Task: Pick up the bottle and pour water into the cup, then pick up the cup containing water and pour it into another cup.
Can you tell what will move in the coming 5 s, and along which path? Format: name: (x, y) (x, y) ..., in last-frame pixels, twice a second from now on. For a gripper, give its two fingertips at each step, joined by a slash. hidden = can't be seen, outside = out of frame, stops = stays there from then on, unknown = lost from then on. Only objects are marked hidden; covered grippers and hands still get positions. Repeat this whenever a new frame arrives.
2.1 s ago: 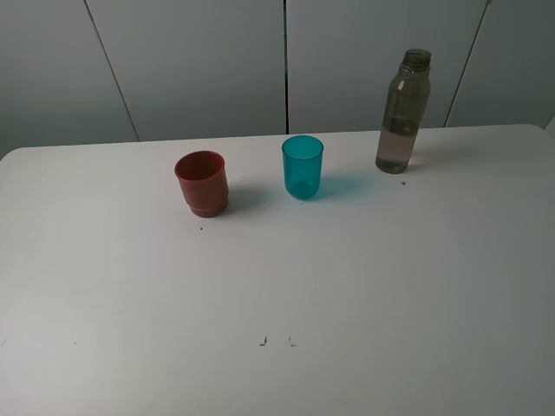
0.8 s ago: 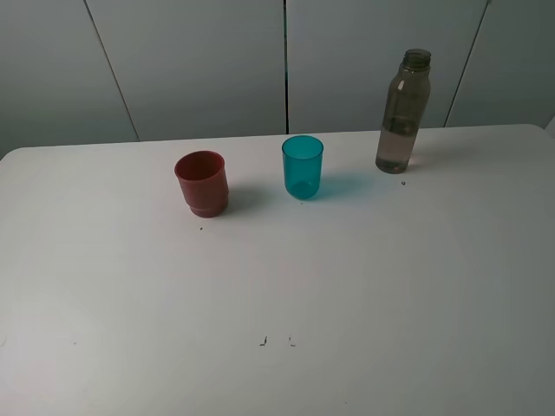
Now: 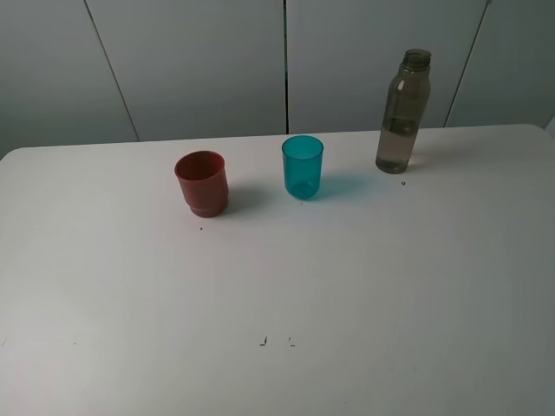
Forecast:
black robot gripper: outside outside outside outside (466, 156)/(470, 149) (413, 176)/(427, 171) (391, 156)/(431, 152) (386, 141)/(425, 135) (376, 130)/(415, 125) (372, 127)/(412, 121) (369, 123)/(410, 118)

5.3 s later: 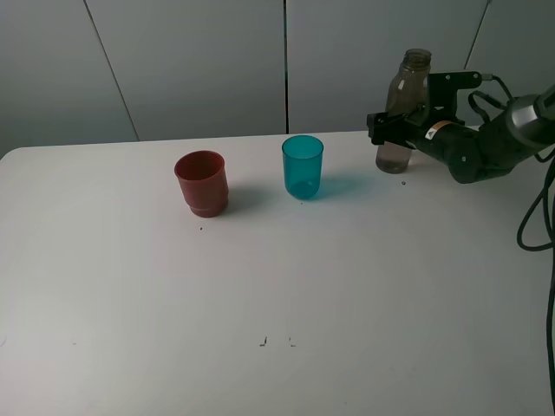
smoky transparent bottle: (403, 113) (404, 112) (404, 110) (399, 111) (384, 94) (369, 93) (358, 95) (356, 89) (354, 93) (352, 99) (349, 97)
black robot gripper: (368, 121)/(409, 116) (370, 120)/(408, 116) (374, 118)/(406, 115) (371, 121)/(402, 116) (357, 108)/(388, 99) (346, 110)/(375, 94) (339, 113)/(365, 90) (338, 106)/(360, 81) (337, 111)/(356, 83) (335, 118)/(352, 88) (333, 117)/(348, 86)

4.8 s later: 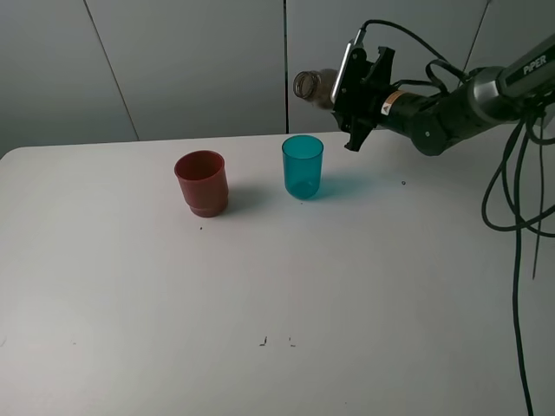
smoky transparent bottle: (349, 94) (348, 103) (350, 104) (350, 105) (348, 107) (348, 106) (349, 105) (349, 94) stops
black robot gripper: (333, 114)/(349, 83) (334, 123)/(345, 91) (339, 126)/(347, 92) (343, 126)/(345, 93) (346, 127)/(341, 94) (347, 127)/(340, 93) (349, 126)/(339, 92) (350, 116)/(339, 81) (352, 114)/(338, 81) stops

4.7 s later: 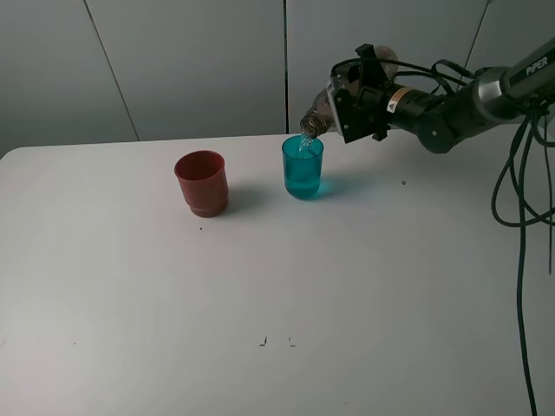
smoky transparent bottle: (350, 92) (350, 91) (348, 94) (352, 84) (362, 74) (387, 67) (418, 76) (422, 101) (421, 107) stops
black robot gripper: (356, 113)/(336, 81) (355, 112)/(337, 81) (348, 116)/(339, 81) (335, 103)/(351, 72) (337, 91)/(365, 74) (357, 82)/(391, 75) (386, 88)/(420, 84) (392, 111)/(424, 106) (391, 116)/(422, 112) (387, 119)/(427, 114) (386, 133)/(429, 127)

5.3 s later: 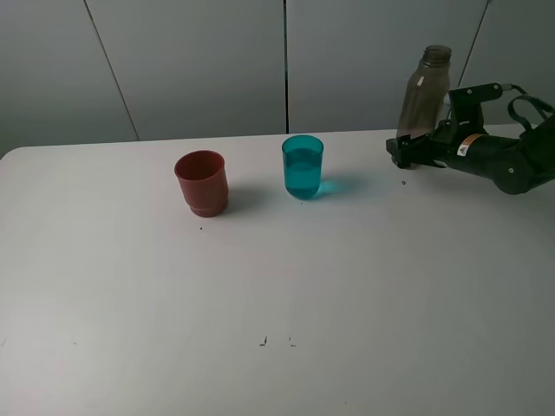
black robot gripper: (387, 146)/(429, 139) (398, 172)/(438, 163) (385, 206)/(432, 179) (359, 224)/(398, 190) (331, 222)/(368, 191) (317, 193)/(355, 164) (313, 189)/(350, 160) (308, 184)/(345, 155) (304, 181)/(341, 152) (301, 183)/(337, 152) (297, 180)/(333, 150)

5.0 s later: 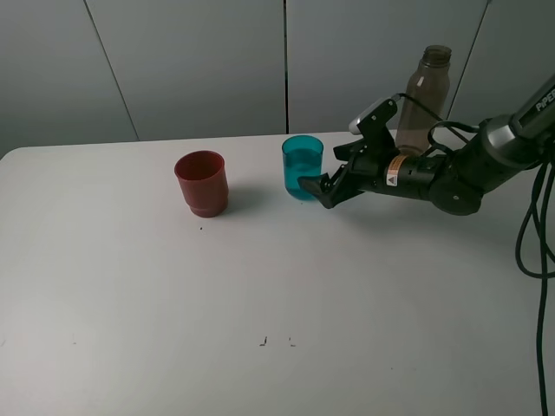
teal translucent cup: (303, 167) (303, 167) (303, 167) (303, 167) (303, 167) (303, 167) (303, 167) (303, 167) (299, 145) (277, 111) (251, 94)
black robot gripper: (297, 180)/(333, 150) (294, 181)/(330, 152) (280, 174)/(317, 145) (276, 173)/(312, 145) (274, 175)/(310, 148) (275, 176)/(308, 151) (278, 174)/(308, 153) (278, 173)/(308, 153) (275, 152)/(305, 131) (251, 118)/(282, 99) (225, 100)/(257, 82)

